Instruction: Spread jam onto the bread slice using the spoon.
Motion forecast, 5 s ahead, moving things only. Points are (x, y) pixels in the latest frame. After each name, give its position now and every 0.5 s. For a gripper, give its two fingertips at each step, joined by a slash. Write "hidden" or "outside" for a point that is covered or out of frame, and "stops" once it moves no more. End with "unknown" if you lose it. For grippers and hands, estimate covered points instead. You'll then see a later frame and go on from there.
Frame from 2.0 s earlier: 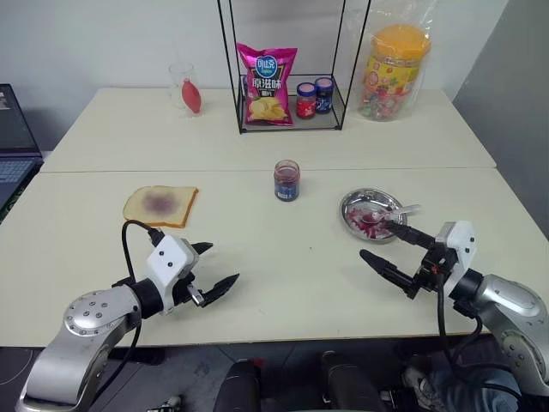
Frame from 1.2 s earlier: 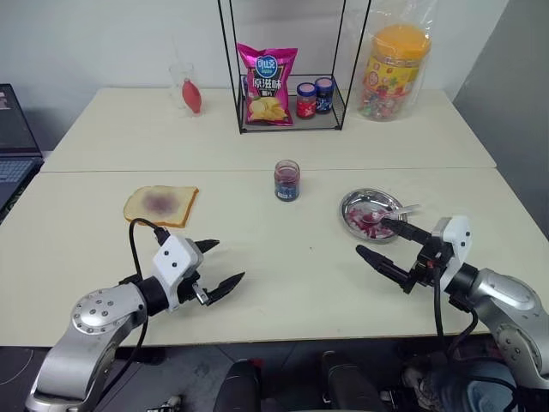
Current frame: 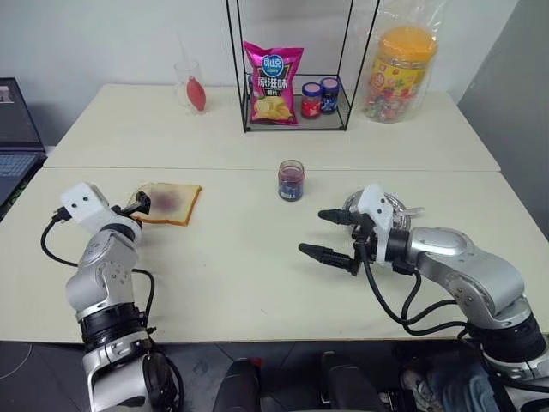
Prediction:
bread slice: (165, 203) (166, 203) (168, 203) (168, 203) (206, 200) (265, 232) (280, 251) (280, 248) (281, 247) (281, 245) (274, 245)
left gripper: (129, 209)/(143, 193) (137, 211)/(149, 200) (148, 214)/(157, 209) (160, 206)/(163, 203) (179, 198)/(178, 191) (252, 207)/(254, 203) (272, 225)/(274, 223) (275, 223)/(278, 220) (274, 203)/(279, 215) (272, 183)/(280, 210) (310, 212)/(311, 253)
right gripper: (298, 246)/(318, 214) (301, 247)/(320, 214) (306, 245)/(325, 211) (313, 259)/(328, 221) (329, 269)/(340, 227) (340, 282)/(352, 240) (341, 282)/(355, 241) (332, 289)/(349, 248) (341, 261)/(367, 226) (350, 232)/(385, 204) (415, 202)/(453, 206)

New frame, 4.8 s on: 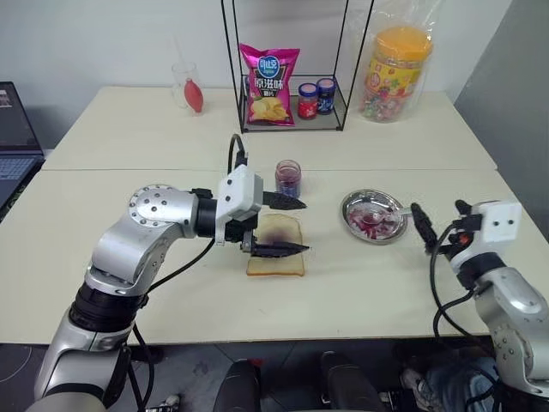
clear plastic spoon: (390, 215) (390, 215) (388, 214) (388, 213) (388, 209) (397, 198) (342, 132) (298, 146) (293, 160) (287, 170) (289, 164)
left gripper: (307, 207)/(310, 247) (315, 221)/(314, 261) (317, 224)/(315, 265) (318, 225)/(317, 266) (310, 220)/(313, 259) (267, 199)/(280, 231) (222, 187)/(244, 208) (230, 193)/(252, 215) (228, 192)/(250, 215) (227, 185)/(249, 208) (230, 181)/(252, 204)
right gripper: (413, 204)/(458, 202) (418, 199)/(445, 213) (403, 196)/(413, 198) (401, 197)/(404, 194) (406, 195)/(409, 192) (421, 179)/(424, 176) (366, 94)/(370, 89) (302, 117)/(304, 112) (288, 138)/(290, 135) (280, 153)/(281, 149) (287, 142)/(289, 138)

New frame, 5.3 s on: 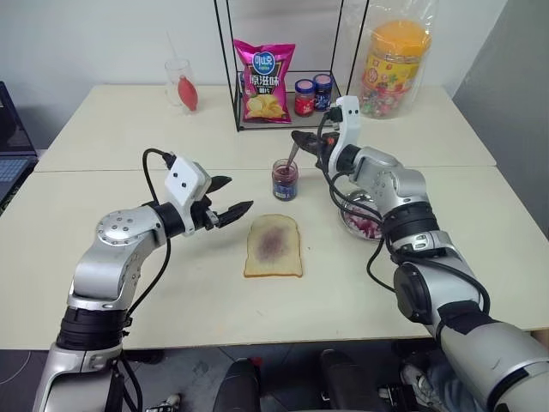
clear plastic spoon: (290, 160) (290, 156) (291, 155) (293, 154) (295, 153) (297, 147) (285, 154) (277, 172) (277, 192) (277, 212) (275, 217)
left gripper: (232, 179)/(254, 202) (232, 174)/(253, 197) (231, 174)/(253, 197) (234, 172)/(256, 195) (235, 171)/(257, 194) (236, 172)/(258, 195) (219, 198)/(239, 224) (209, 221)/(227, 250) (213, 233)/(229, 263) (216, 244)/(231, 276) (216, 245)/(231, 277)
right gripper: (292, 135)/(293, 131) (293, 130)/(296, 126) (298, 128)/(300, 125) (303, 128)/(306, 124) (312, 124)/(314, 121) (317, 120)/(320, 116) (307, 123)/(309, 118) (294, 139)/(296, 135) (287, 161)/(289, 156) (279, 182)/(281, 178) (279, 187)/(281, 183)

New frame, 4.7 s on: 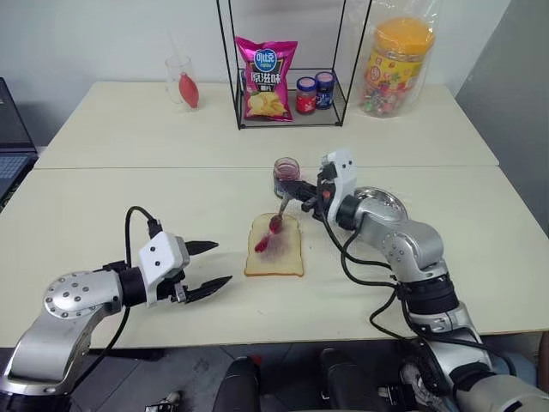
clear plastic spoon: (280, 213) (271, 219) (268, 226) (280, 228) (293, 212) (280, 222) (282, 226) (284, 229) (288, 232) (330, 222) (372, 212)
left gripper: (219, 245)/(232, 276) (215, 246)/(229, 277) (213, 245)/(227, 276) (215, 242)/(229, 274) (220, 239)/(233, 270) (226, 237)/(239, 270) (228, 239)/(241, 272) (230, 241)/(242, 274) (232, 243)/(244, 276) (261, 231)/(273, 265) (291, 220)/(302, 254)
right gripper: (280, 185)/(281, 181) (279, 189)/(281, 185) (281, 196)/(283, 192) (293, 201)/(295, 198) (309, 184)/(311, 180) (296, 196)/(298, 192) (299, 201)/(302, 197) (302, 206)/(305, 201) (309, 209)/(311, 206) (353, 202)/(356, 199) (397, 195)/(400, 192)

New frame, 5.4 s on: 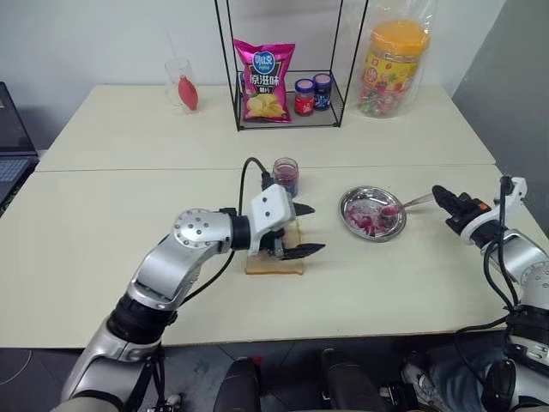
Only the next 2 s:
clear plastic spoon: (406, 204) (403, 209) (393, 211) (389, 212) (393, 214)
left gripper: (315, 210)/(326, 245) (327, 204)/(338, 239) (331, 201)/(342, 237) (288, 195)/(301, 227) (210, 209)/(227, 238)
right gripper: (432, 190)/(435, 186) (421, 193)/(423, 189) (415, 191)/(434, 191) (407, 184)/(435, 180) (386, 232)/(403, 209)

